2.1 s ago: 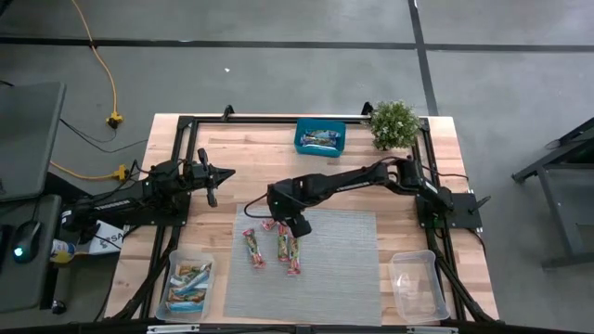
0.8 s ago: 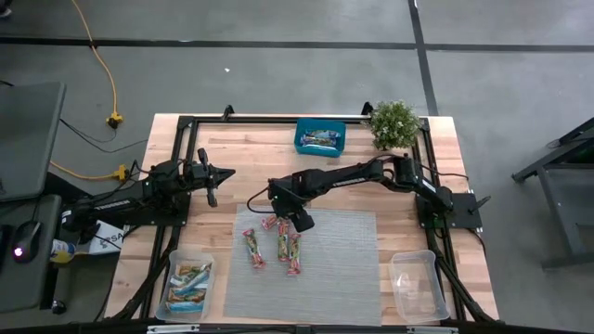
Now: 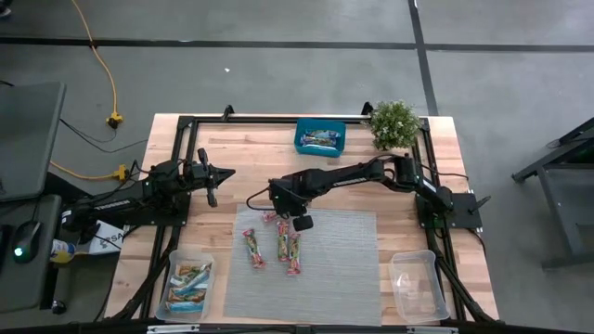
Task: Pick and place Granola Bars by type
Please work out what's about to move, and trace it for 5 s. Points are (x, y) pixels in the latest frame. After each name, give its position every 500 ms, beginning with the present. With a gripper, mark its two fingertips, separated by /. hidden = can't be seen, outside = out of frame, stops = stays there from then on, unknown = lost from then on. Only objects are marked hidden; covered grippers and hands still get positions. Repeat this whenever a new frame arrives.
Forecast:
pink-green granola bar: (280, 213) (274, 192) (298, 197) (334, 221) hidden hidden hidden hidden hidden (413, 266) (413, 266)
robot's right gripper: (289, 212)/(289, 209) (281, 195)/(282, 193) (308, 203)/(309, 202) (362, 225)/(363, 224) (421, 251)/(421, 249) (429, 270)/(430, 268) (425, 275)/(425, 274) (421, 280)/(420, 270) (421, 295)/(419, 283) (379, 293)/(372, 280) (321, 255)/(317, 241)

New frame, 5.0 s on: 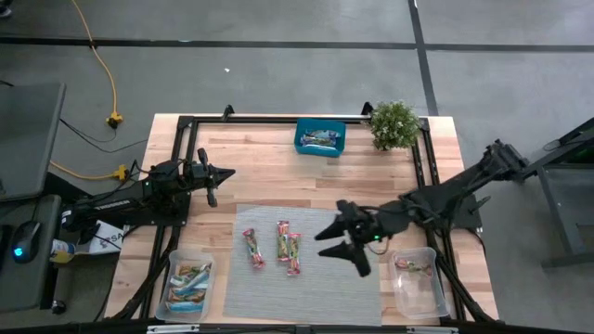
robot's right gripper: (321, 255)/(317, 241) (283, 274)/(283, 261) (274, 265)/(282, 257) (251, 251)/(258, 244) (238, 244)/(245, 237) (241, 249)/(248, 242) (245, 242)/(253, 236) (247, 238)/(255, 231) (245, 236)/(253, 229) (246, 239)/(254, 232) (242, 240)/(249, 234)

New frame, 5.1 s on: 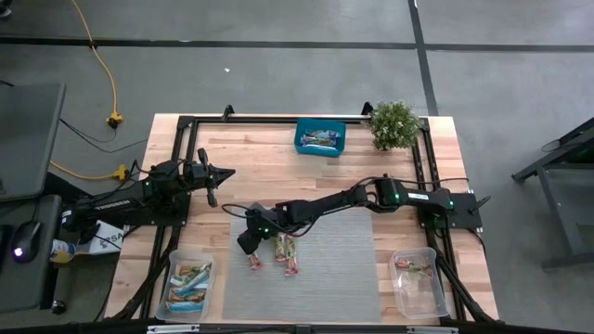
pink-green granola bar: (251, 250) (251, 250) (251, 250) (254, 245) (273, 232) (316, 243) (381, 282) hidden hidden hidden hidden
robot's right gripper: (242, 240)/(249, 234) (245, 240)/(247, 237) (246, 240)/(246, 240) (247, 233)/(247, 233) (263, 217)/(263, 217) (304, 229)/(304, 229) (361, 275)/(361, 275) (394, 294)/(394, 294) (415, 299)/(415, 299) (415, 281)/(415, 281) (400, 276)/(400, 276)

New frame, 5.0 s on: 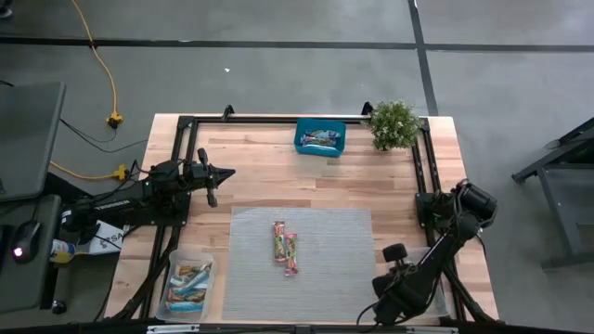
robot's right gripper: (400, 276)/(400, 276) (400, 276)/(399, 273) (399, 270)/(397, 260) (347, 267)/(349, 256) (288, 250)/(294, 238) (280, 238)/(288, 232) (285, 226)/(293, 221) (280, 218)/(286, 212) (262, 222)/(269, 214) (270, 232)/(279, 224) (270, 232)/(280, 225)

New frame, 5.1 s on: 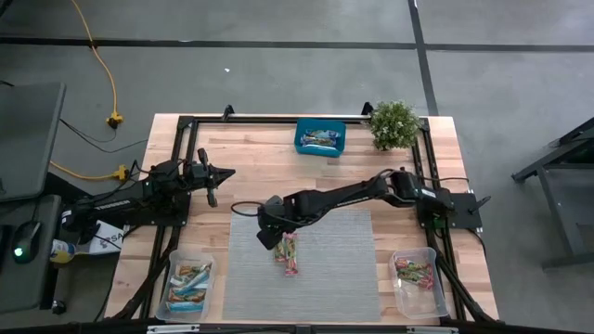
pink-green granola bar: (279, 241) (279, 241) (279, 241) (279, 241) (279, 241) (279, 242) (278, 242) (278, 242) (277, 243) (298, 240) (334, 233)
robot's right gripper: (271, 234)/(281, 226) (270, 241)/(281, 231) (269, 239)/(284, 228) (269, 240)/(283, 229) (270, 241)/(282, 232) (271, 240)/(282, 232) (273, 239)/(280, 233) (274, 237)/(278, 233) (271, 240)/(274, 237) (267, 232)/(269, 230) (288, 211)/(291, 207)

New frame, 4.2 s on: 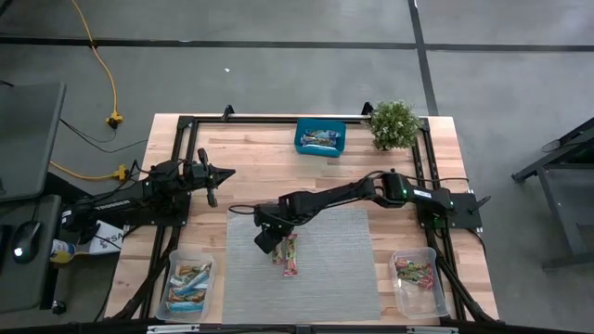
pink-green granola bar: (277, 244) (312, 237) (348, 231) hidden hidden hidden hidden hidden hidden hidden (418, 290)
robot's right gripper: (270, 241)/(273, 239) (268, 221)/(270, 218) (320, 216)/(321, 212) (361, 244)/(361, 238) (407, 261)/(406, 256) (416, 266)/(415, 261) (409, 290)/(406, 285) (414, 293)/(411, 289) (417, 297)/(411, 287) (414, 295)/(407, 281) (352, 294)/(355, 281)

